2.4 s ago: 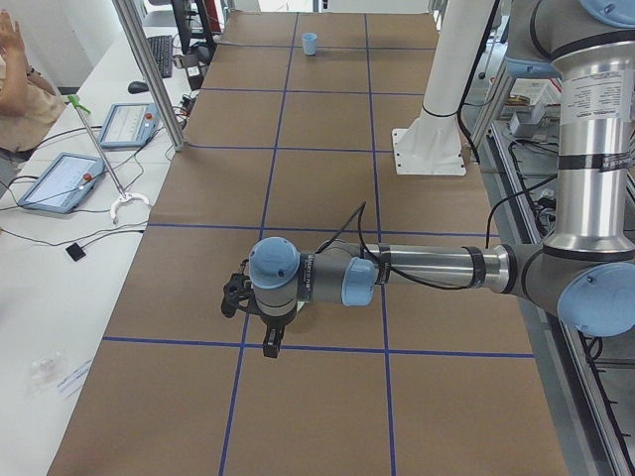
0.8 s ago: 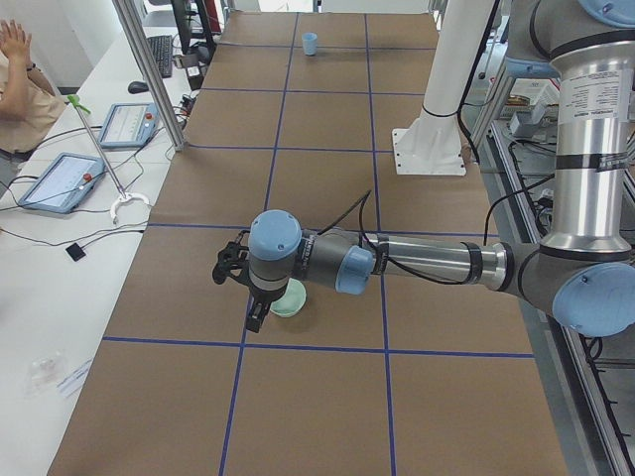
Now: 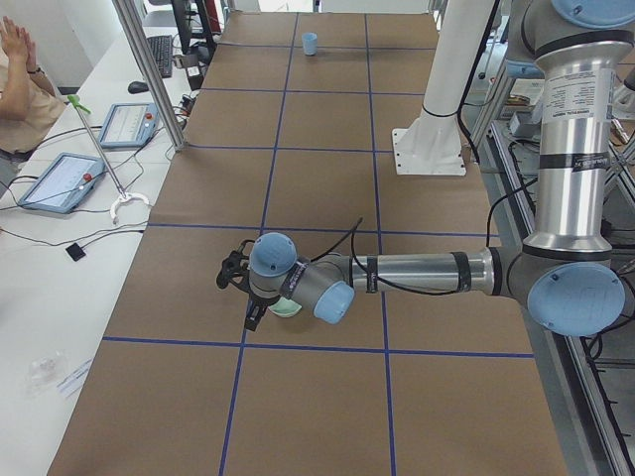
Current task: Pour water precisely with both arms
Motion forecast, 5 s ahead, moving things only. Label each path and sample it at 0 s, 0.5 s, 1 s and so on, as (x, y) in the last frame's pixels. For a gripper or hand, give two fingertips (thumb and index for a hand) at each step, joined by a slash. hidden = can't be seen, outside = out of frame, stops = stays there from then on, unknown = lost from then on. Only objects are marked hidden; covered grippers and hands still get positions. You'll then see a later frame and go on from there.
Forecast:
light green bowl: (288, 298) (288, 298) (288, 298) (288, 298) hidden hidden hidden hidden (297, 141) stops
hand on the left: (23, 29)/(10, 19) (32, 35)/(21, 23) (38, 41)/(27, 28) (35, 46)/(25, 34) (39, 44)/(29, 32) (42, 43)/(32, 31) (43, 42)/(34, 30) (43, 42)/(35, 29) (43, 46)/(35, 34) (42, 55)/(33, 45) (40, 56)/(32, 47)
robot's left gripper: (253, 322)/(268, 292) (265, 332)/(275, 303) (270, 327)/(279, 301) (276, 319)/(280, 310) (275, 292)/(275, 291) (266, 235)/(266, 234) (280, 180)/(280, 180) (293, 156)/(293, 155) (295, 152)/(295, 150) (288, 152)/(291, 140) (282, 164)/(292, 146)

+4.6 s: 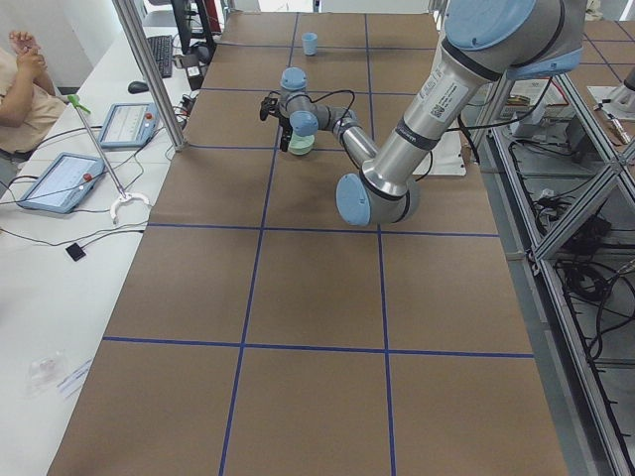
hand on the left: (42, 58)/(33, 48) (40, 56)/(32, 46) (38, 55)/(31, 45) (36, 54)/(30, 43) (34, 54)/(27, 42) (31, 54)/(23, 41) (30, 57)/(21, 44) (30, 61)/(20, 50) stops
hand on the right: (23, 46)/(12, 35) (27, 47)/(20, 37) (32, 49)/(27, 39) (35, 51)/(34, 40) (34, 51)/(33, 39) (32, 51)/(33, 38) (27, 52)/(25, 39) (20, 54)/(13, 42) (16, 55)/(6, 44) stops
robot's left gripper: (285, 151)/(290, 137) (277, 176)/(289, 157) (246, 236)/(266, 215) (242, 272)/(264, 248) (247, 282)/(269, 257) (250, 285)/(271, 260) stops
robot's right gripper: (318, 10)/(317, 3) (315, 9)/(316, 3) (313, 25)/(317, 19) (318, 39)/(325, 30) (323, 39)/(331, 30) (320, 44)/(329, 35) (313, 50)/(322, 41) (309, 53)/(319, 44) (308, 55)/(317, 46) (306, 52)/(316, 42) (306, 49)/(313, 42)

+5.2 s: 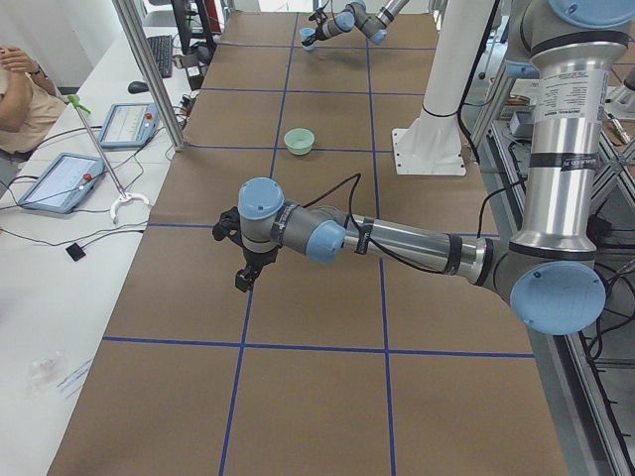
light blue cup: (308, 39) (299, 39) (289, 40) (285, 48) (285, 64) (291, 81) (298, 97) (303, 104) (304, 107) stops
hand on the left: (30, 64)/(22, 54) (28, 59)/(19, 48) (26, 54)/(16, 42) (21, 50)/(11, 38) (13, 48)/(4, 35) (14, 44)/(2, 31) (16, 40)/(3, 27) (22, 50)/(10, 41) (24, 52)/(12, 45) (24, 49)/(12, 45) (23, 46)/(11, 41)
hand on the right: (14, 57)/(3, 49) (16, 53)/(6, 43) (18, 50)/(9, 38) (17, 48)/(11, 34) (15, 46)/(10, 31) (16, 44)/(11, 29) (18, 42)/(13, 26) (23, 45)/(17, 33) stops
robot's left gripper: (249, 288)/(270, 262) (244, 312)/(262, 282) (249, 339)/(263, 304) (256, 350)/(268, 313) (258, 353)/(269, 315) (266, 355)/(276, 317) (267, 356)/(277, 317) (274, 361)/(282, 322) stops
robot's right gripper: (304, 47)/(312, 40) (295, 43)/(302, 35) (284, 48)/(291, 41) (281, 54)/(286, 47) (284, 74)/(281, 64) (298, 90)/(289, 83) (306, 109)/(295, 101) (310, 116)/(300, 107) (315, 116)/(305, 107) stops

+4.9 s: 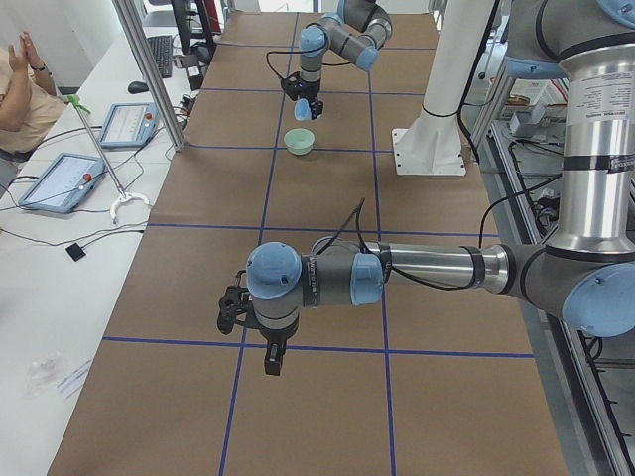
light blue cup: (303, 110) (301, 112) (301, 113) (301, 106) (301, 97) (302, 87) (293, 75) (289, 62) (292, 48) (297, 50) (300, 53)
hand on the left: (24, 48)/(12, 45) (20, 37)/(7, 25) (18, 35)/(7, 24) (18, 37)/(6, 28) (18, 40)/(5, 33) (18, 43)/(4, 38) (18, 39)/(3, 29) (19, 38)/(6, 24) (22, 39)/(11, 26) (22, 39)/(11, 26) (23, 42)/(11, 32)
robot's right gripper: (314, 120)/(304, 109) (313, 121)/(304, 110) (313, 122)/(304, 110) (313, 122)/(303, 109) (313, 118)/(304, 107) (311, 102)/(302, 93) (297, 86)/(292, 78) (285, 72)/(285, 64) (289, 59)/(292, 51) (296, 58)/(299, 49) (299, 62)/(302, 53)

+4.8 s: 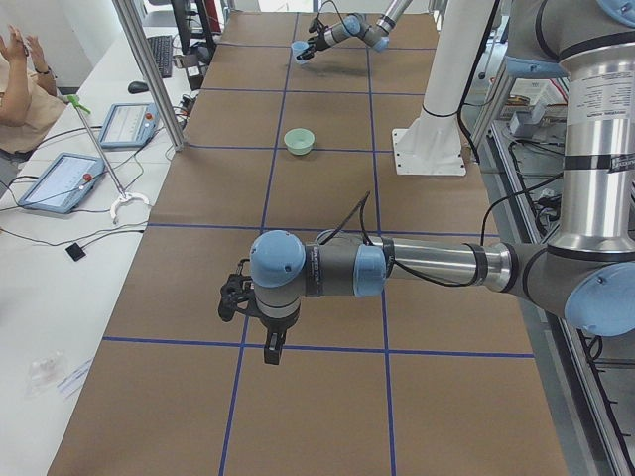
hand on the left: (22, 39)/(10, 26) (24, 46)/(12, 39) (23, 45)/(13, 37) (21, 43)/(11, 33) (21, 47)/(8, 39) (21, 48)/(7, 41) (22, 46)/(8, 40) (23, 44)/(9, 39) (20, 39)/(8, 27) (19, 38)/(7, 27) (20, 41)/(7, 34)
hand on the right: (28, 49)/(27, 36) (26, 47)/(23, 34) (25, 47)/(22, 34) (24, 46)/(21, 33) (23, 46)/(18, 33) stops
robot's left gripper: (275, 355)/(284, 316) (274, 354)/(283, 316) (274, 355)/(284, 316) (275, 355)/(284, 316) (274, 352)/(283, 314) (267, 314)/(275, 276) (256, 257)/(263, 225) (258, 206)/(264, 179) (265, 176)/(271, 154) (283, 158)/(288, 140) (294, 159)/(296, 142)
robot's right gripper: (298, 61)/(301, 52) (299, 62)/(302, 54) (299, 62)/(303, 52) (295, 54)/(299, 44) (285, 40)/(290, 31) (282, 31)/(285, 22) (291, 14)/(292, 4) (301, 2)/outside outside stops

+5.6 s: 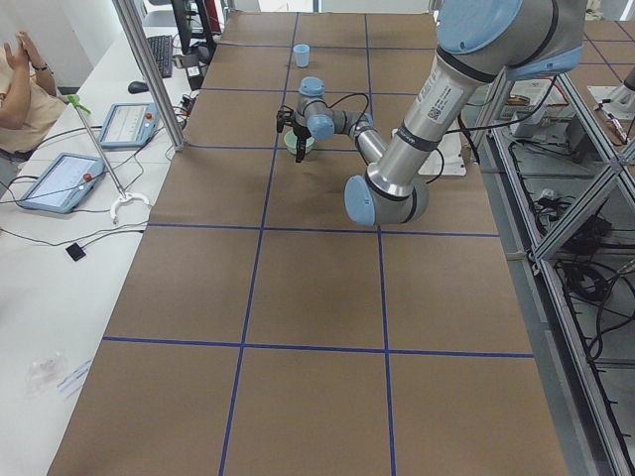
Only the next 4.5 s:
light green bowl: (299, 142) (299, 142) (302, 141) (300, 138) (292, 147) (290, 182) (290, 220) (291, 258) (289, 272) (288, 275)
hand on the left: (21, 44)/(7, 43) (16, 36)/(3, 24) (17, 37)/(4, 24) (19, 39)/(8, 26) (22, 42)/(13, 28) (24, 47)/(14, 33) (19, 43)/(9, 31) (13, 40)/(3, 29) (16, 42)/(8, 31) (20, 46)/(14, 34)
hand on the right: (24, 46)/(19, 32) (19, 39)/(13, 25) (26, 45)/(23, 31) (28, 46)/(26, 33) (26, 45)/(22, 31) (28, 47)/(26, 33) (22, 43)/(17, 28) (17, 38)/(8, 23) (18, 41)/(11, 27) (22, 46)/(16, 33)
robot's left gripper: (298, 163)/(299, 147) (304, 158)/(305, 150) (306, 151)/(306, 149) (296, 143)/(296, 143) (289, 160)/(289, 159) (281, 204)/(281, 203) (278, 244)/(278, 243) (278, 275)/(279, 274) (277, 284)/(281, 278) (253, 295)/(268, 270)

